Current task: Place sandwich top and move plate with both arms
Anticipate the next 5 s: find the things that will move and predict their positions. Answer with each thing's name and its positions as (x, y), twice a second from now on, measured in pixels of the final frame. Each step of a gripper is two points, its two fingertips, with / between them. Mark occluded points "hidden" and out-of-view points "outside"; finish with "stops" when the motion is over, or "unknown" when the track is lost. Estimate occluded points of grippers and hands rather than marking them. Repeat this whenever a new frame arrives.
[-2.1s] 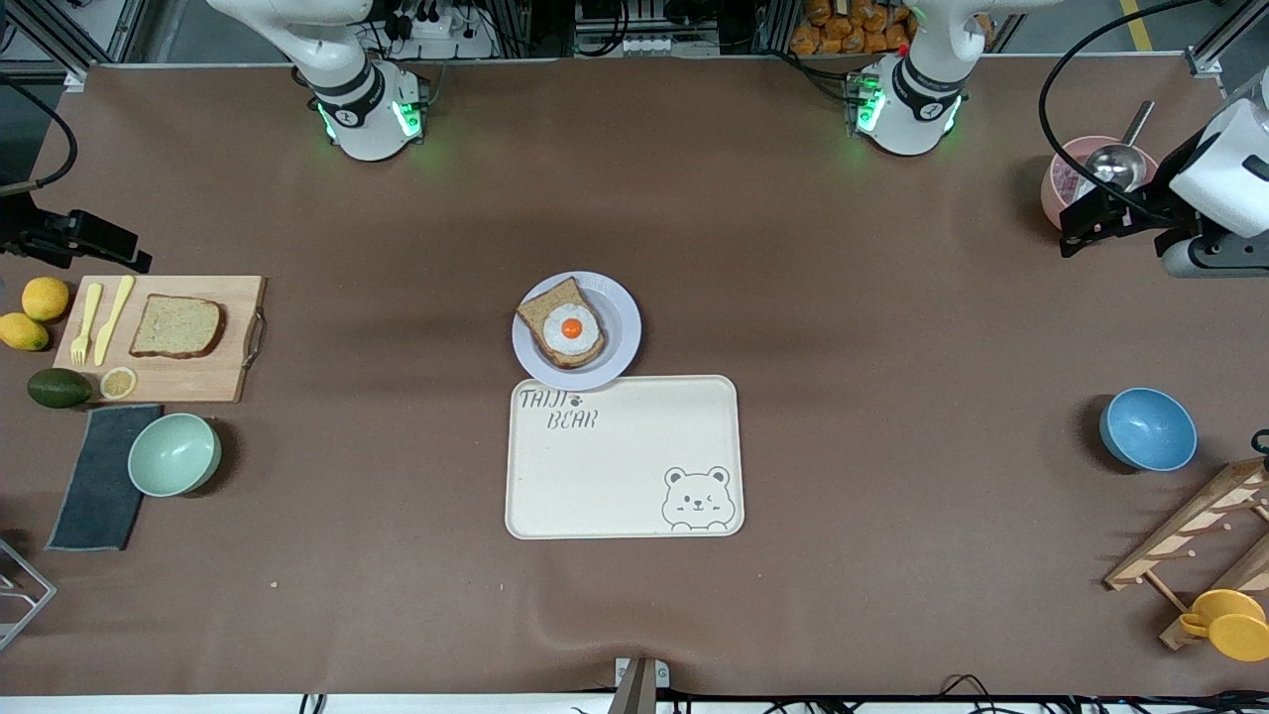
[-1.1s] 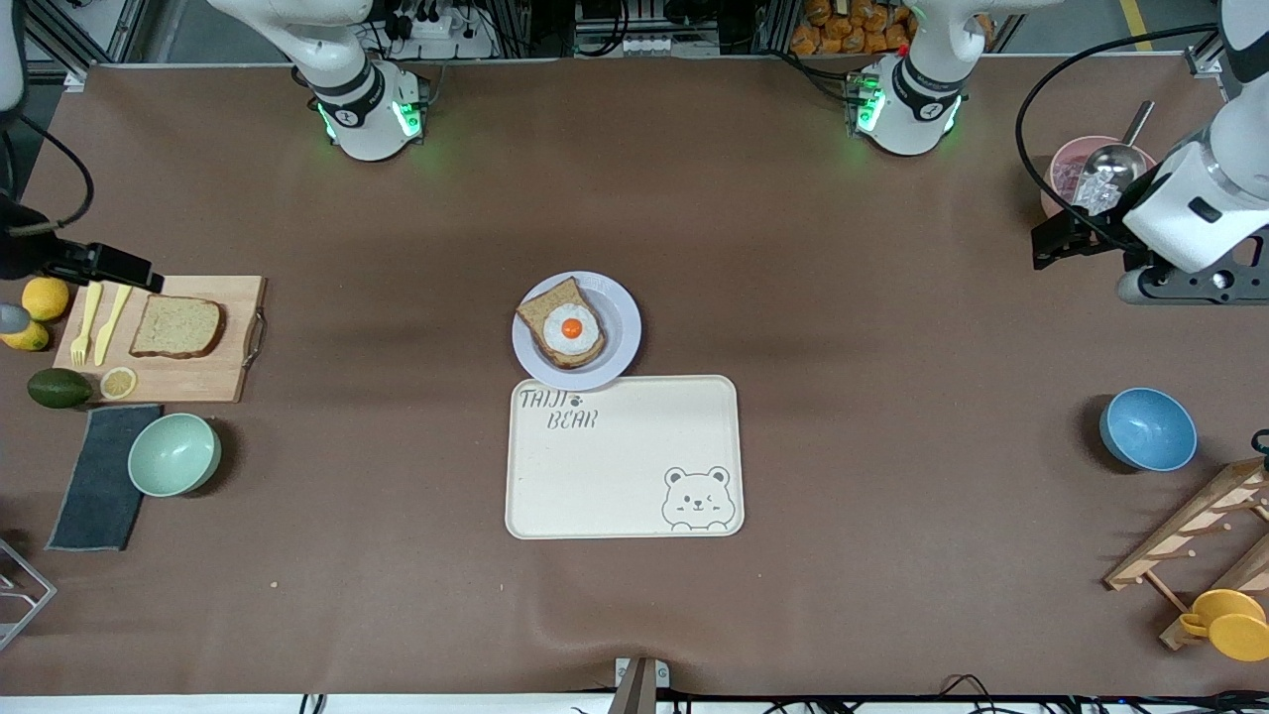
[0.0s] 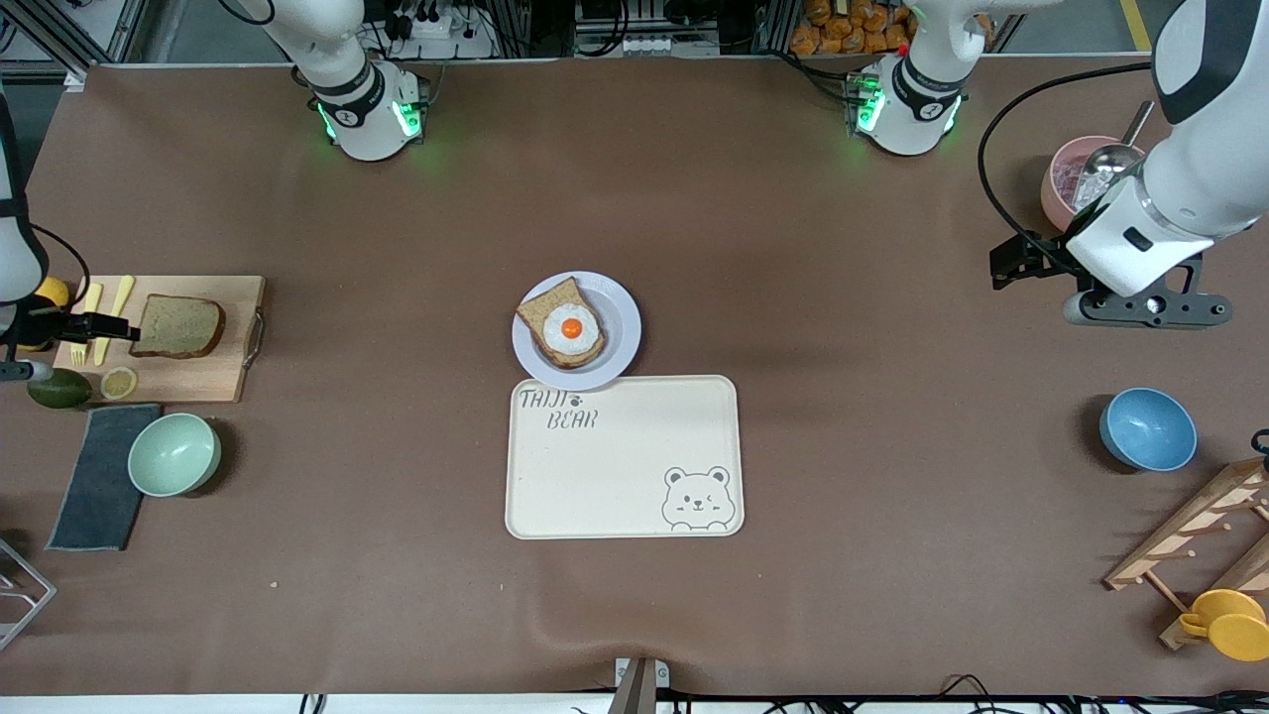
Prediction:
plain bread slice: (177, 327) (177, 327) (177, 327) (177, 327) (177, 327) (176, 327) (174, 327) (172, 329) (154, 334) (137, 337) (172, 355)
robot's left gripper: (998, 283)/(1075, 286) (982, 290)/(1057, 295) (1004, 278)/(1081, 280) (997, 277)/(1072, 279) (955, 295)/(1021, 298) (893, 310)/(949, 314) (871, 322)/(924, 325) (851, 326)/(902, 329) (839, 327)/(887, 327) (829, 329)/(873, 326) (828, 331)/(871, 328)
robot's right gripper: (88, 338)/(136, 336) (85, 329)/(131, 327) (101, 328)/(144, 328) (107, 327)/(150, 327) (109, 322)/(151, 322) (134, 320)/(163, 320) (146, 321)/(159, 321) (141, 324)/(143, 324) (114, 326)/(117, 326) (92, 328)/(95, 328) (122, 348)/(124, 348)

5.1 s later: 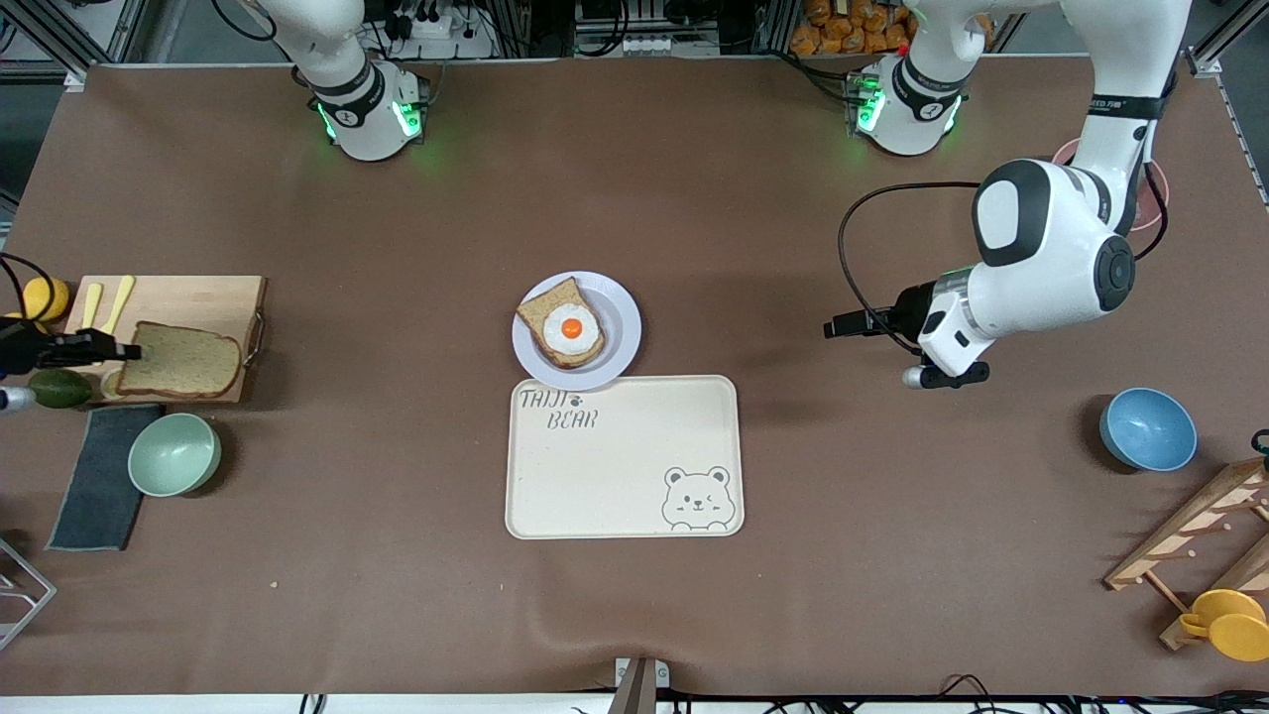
plain bread slice: (180, 359) (291, 387) (396, 369) (500, 348) (544, 331) (554, 324) stops
robot's left gripper: (828, 332)/(871, 329) (825, 337)/(868, 333) (825, 340)/(867, 336) (825, 341)/(867, 336) (825, 345)/(867, 340) (823, 347)/(865, 341) (823, 347)/(865, 342) (823, 348)/(864, 342) (816, 349)/(855, 342) (786, 349)/(814, 342) (754, 334)/(776, 334)
robot's right gripper: (136, 353)/(139, 353) (248, 380)/(251, 379) (387, 363)/(389, 363) (492, 325)/(495, 326) (513, 315)/(516, 316) (518, 309)/(520, 310) (527, 303)/(530, 304) (525, 300)/(532, 302) (473, 314)/(508, 321) (384, 340)/(426, 348) (284, 352)/(334, 354)

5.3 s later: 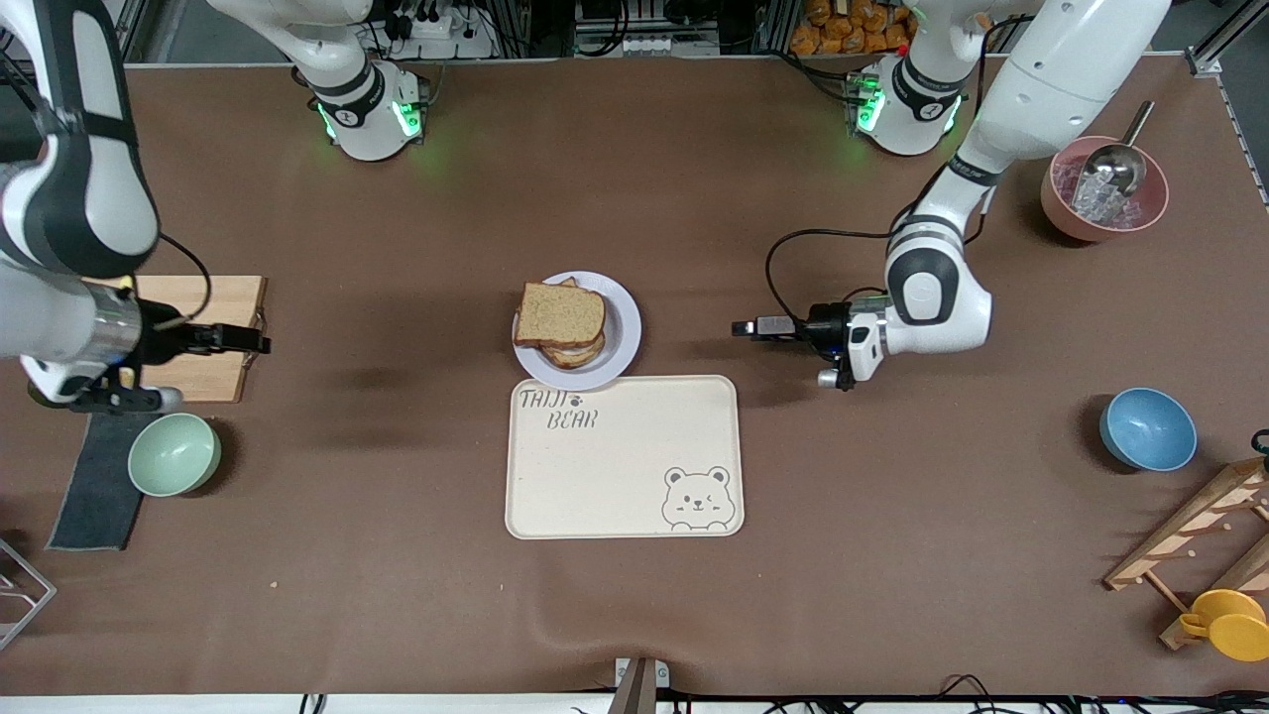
robot's left gripper: (733, 330)/(750, 334) (723, 314)/(739, 324) (704, 306)/(716, 321) (661, 297)/(673, 313) (647, 308)/(656, 321) (638, 317)/(648, 329) (626, 320)/(636, 331) (623, 327)/(631, 337) stops
robot's right gripper: (211, 347)/(264, 345) (124, 293)/(190, 289) (43, 276)/(116, 278) (30, 268)/(105, 271) (6, 267)/(85, 272) (19, 274)/(96, 277) stops

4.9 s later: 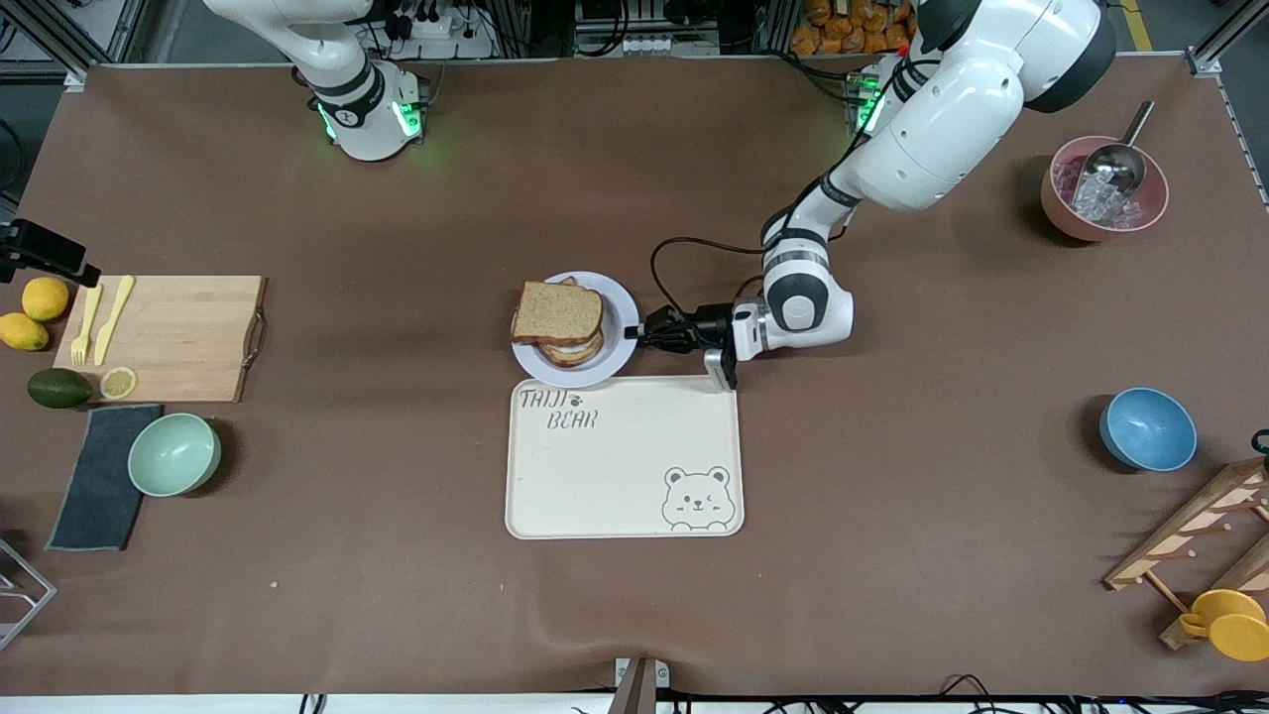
plain bread slice: (557, 313) (552, 317) (541, 316) (538, 328) (560, 349) (594, 373) (621, 398) (642, 419) (650, 432) stops
lavender round plate: (575, 329) (571, 333) (561, 330) (558, 342) (580, 362) (613, 385) (642, 408) (663, 428) (670, 438) stops
toast with fried egg: (561, 321) (557, 325) (547, 324) (544, 335) (566, 354) (600, 377) (627, 400) (647, 421) (654, 432) stops
robot's left gripper: (625, 334)/(626, 336) (621, 335)/(621, 336) (610, 332)/(611, 333) (609, 341)/(610, 342) (629, 365)/(630, 366) (670, 386)/(670, 386) (711, 411)/(711, 411) (722, 426)/(722, 426) (725, 435)/(725, 435) (722, 434)/(722, 434) (730, 437)/(733, 440)
robot's right gripper: (16, 275)/(94, 279) (16, 275)/(94, 279) (16, 276)/(95, 280) (21, 278)/(99, 282) (22, 279)/(100, 283) (23, 280)/(101, 284) (41, 286)/(118, 288) stops

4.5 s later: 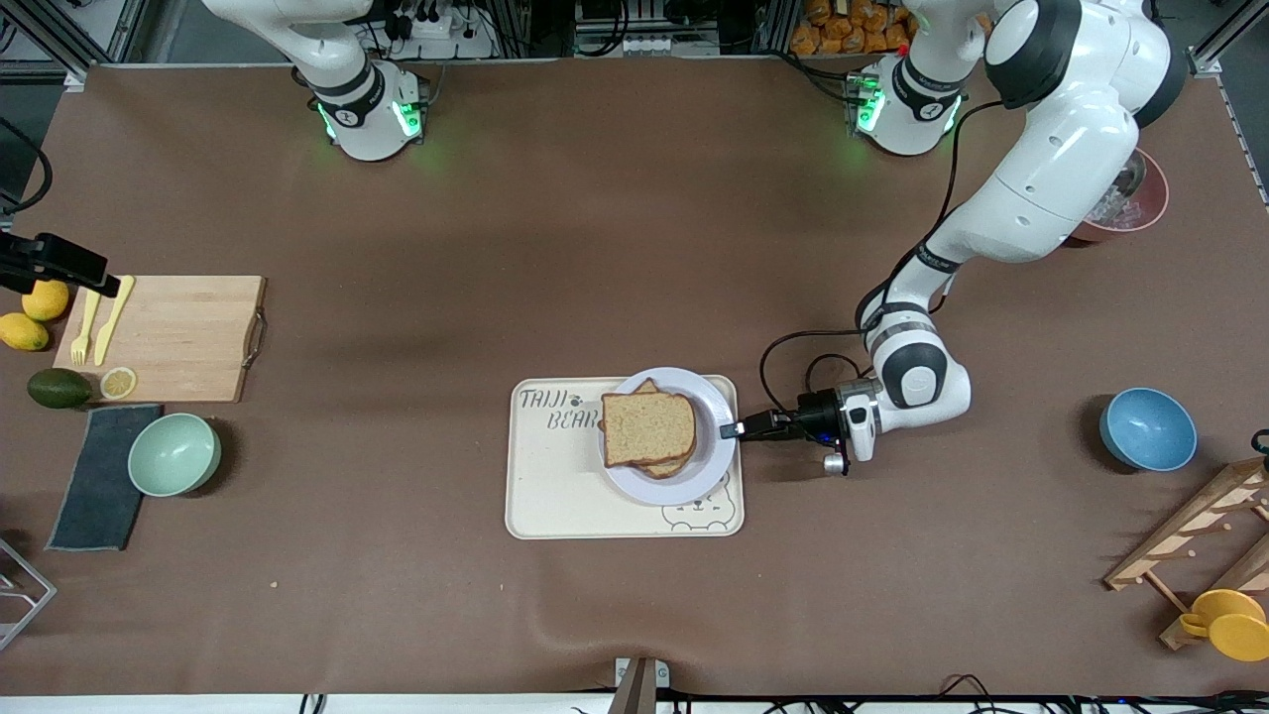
robot's left gripper: (722, 434)/(722, 434) (729, 437)/(732, 439) (734, 432)/(740, 438) (768, 428)/(775, 429) (816, 415)/(836, 411) (903, 358)/(947, 363) (1002, 292)/(1076, 299) (1067, 282)/(1151, 282) (1096, 269)/(1189, 266) (1098, 254)/(1190, 250) (1076, 254)/(1161, 253)

